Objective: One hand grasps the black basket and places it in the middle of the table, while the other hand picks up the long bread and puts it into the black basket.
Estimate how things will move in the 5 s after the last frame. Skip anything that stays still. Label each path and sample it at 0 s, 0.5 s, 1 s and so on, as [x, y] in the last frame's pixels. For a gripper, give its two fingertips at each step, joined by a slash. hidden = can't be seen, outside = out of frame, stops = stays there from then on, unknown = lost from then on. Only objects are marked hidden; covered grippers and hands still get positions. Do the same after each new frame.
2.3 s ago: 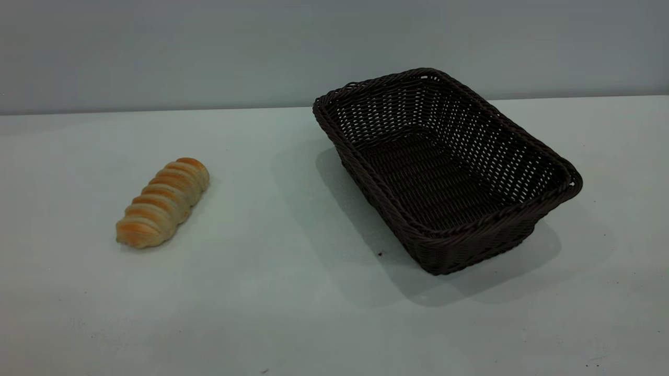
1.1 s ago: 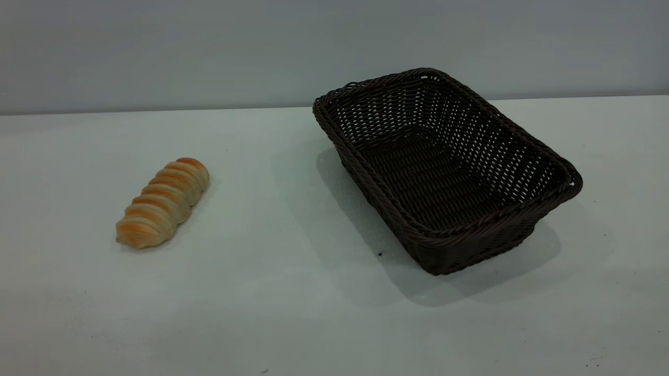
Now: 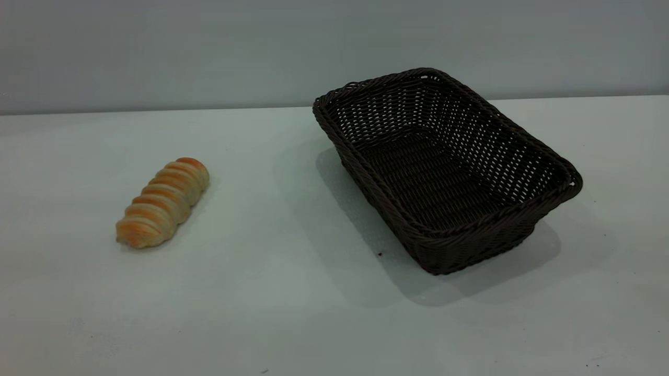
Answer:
black wicker basket: [443, 169] [443, 169] [443, 169] [443, 169] [443, 169] [399, 156] [446, 159] [374, 209] [373, 213] stops
robot's right gripper: outside [582, 139]/[617, 132] [507, 185]/[554, 200] [492, 191]/[531, 219] [501, 210]/[533, 237] [508, 180]/[515, 185] [556, 144]/[564, 146] [478, 179]/[485, 181] [477, 171]/[510, 178] [589, 89]/[626, 91] outside

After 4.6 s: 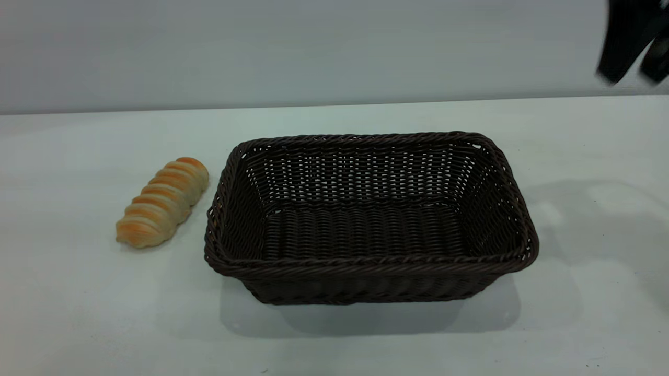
long ridged bread: [163, 203] [163, 203] [160, 200] [156, 196] [171, 195] [241, 203] [312, 211] [343, 217] [355, 222] [368, 228] [369, 229]
robot's left gripper: outside outside [86, 164]/[122, 172] [118, 236]/[148, 243] [119, 178]/[124, 179] [220, 134]/[225, 136] [288, 163]/[299, 170] [232, 94]/[271, 116] outside outside outside
robot's right gripper: [614, 66]/[653, 66] outside outside outside outside outside outside outside outside outside outside

